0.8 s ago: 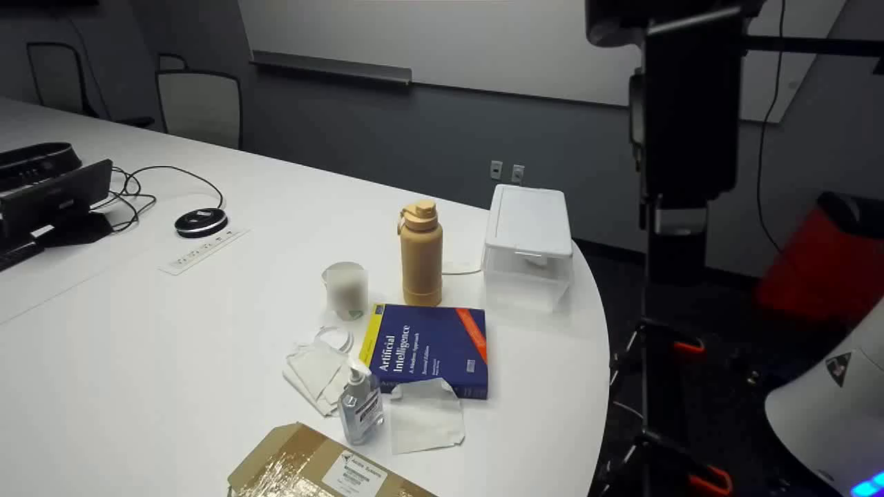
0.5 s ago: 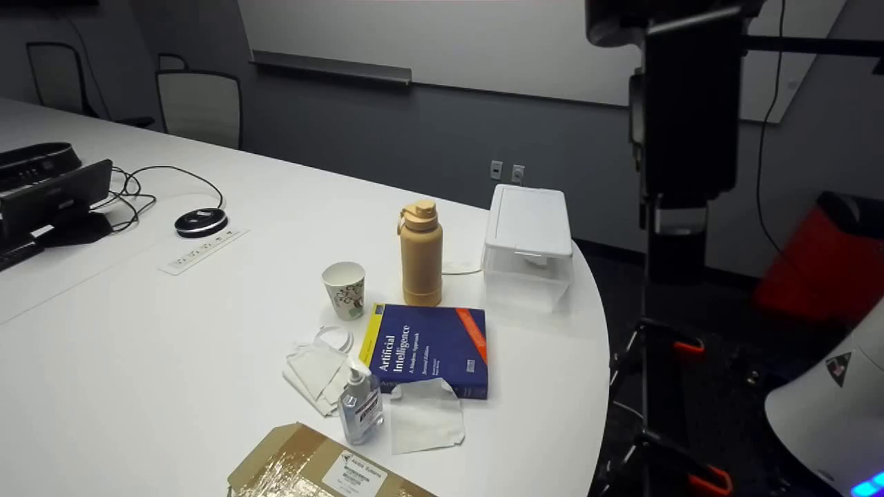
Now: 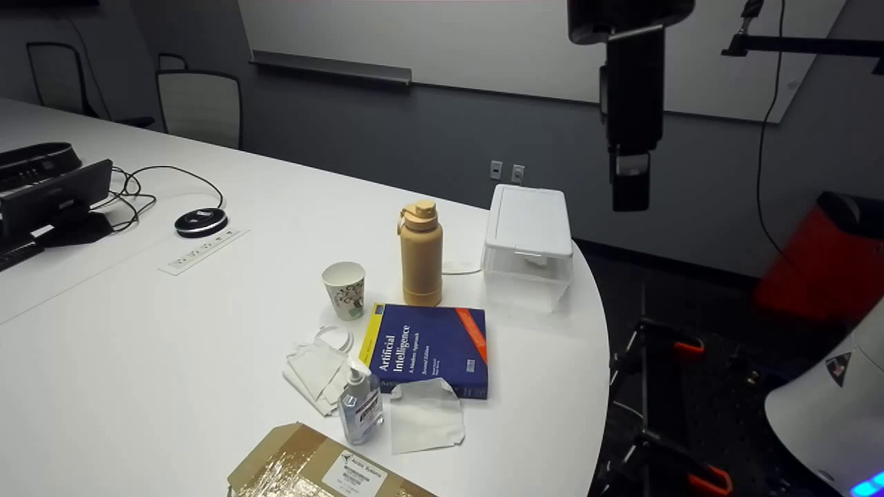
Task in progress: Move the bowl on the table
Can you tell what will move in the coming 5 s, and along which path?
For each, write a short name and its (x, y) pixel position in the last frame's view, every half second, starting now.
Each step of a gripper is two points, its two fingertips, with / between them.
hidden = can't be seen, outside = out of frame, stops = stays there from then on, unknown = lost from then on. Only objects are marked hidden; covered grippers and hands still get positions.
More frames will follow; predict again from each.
gripper: (622, 185)/(628, 209) (625, 150)/(638, 161) (623, 167)/(638, 174) (613, 179)/(625, 186) (604, 180)/(615, 188) (576, 195)/(583, 211) (565, 220)/(571, 237) (552, 234)/(560, 251) (545, 241)/(554, 258) (543, 246)/(553, 263) (537, 249)/(550, 265)

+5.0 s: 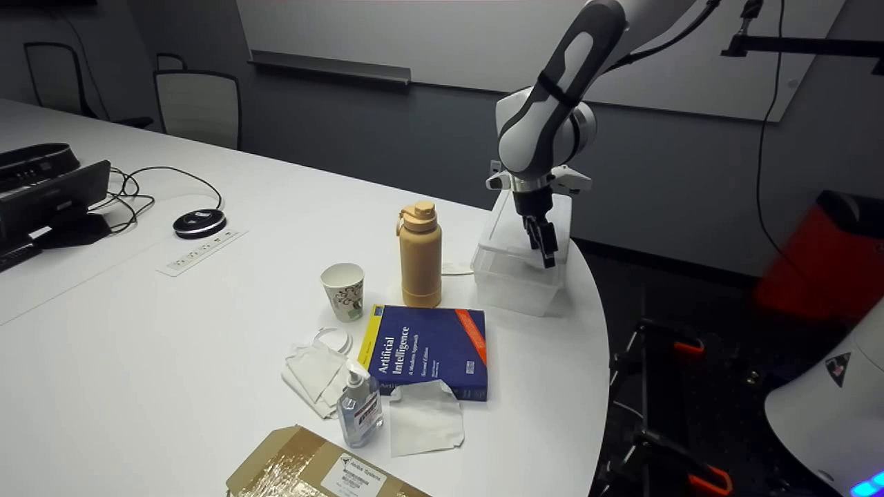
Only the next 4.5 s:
clear plastic box with white lid: (524, 251) (519, 255) (515, 259) (513, 263) (516, 266) stops
gripper: (537, 249)/(550, 265) (530, 252)/(545, 268) (516, 258)/(533, 275) (506, 266)/(523, 283) (494, 275)/(513, 292) (486, 280)/(506, 298) (481, 267)/(498, 286) (485, 249)/(499, 265) (497, 225)/(505, 239) (485, 208)/(481, 224)

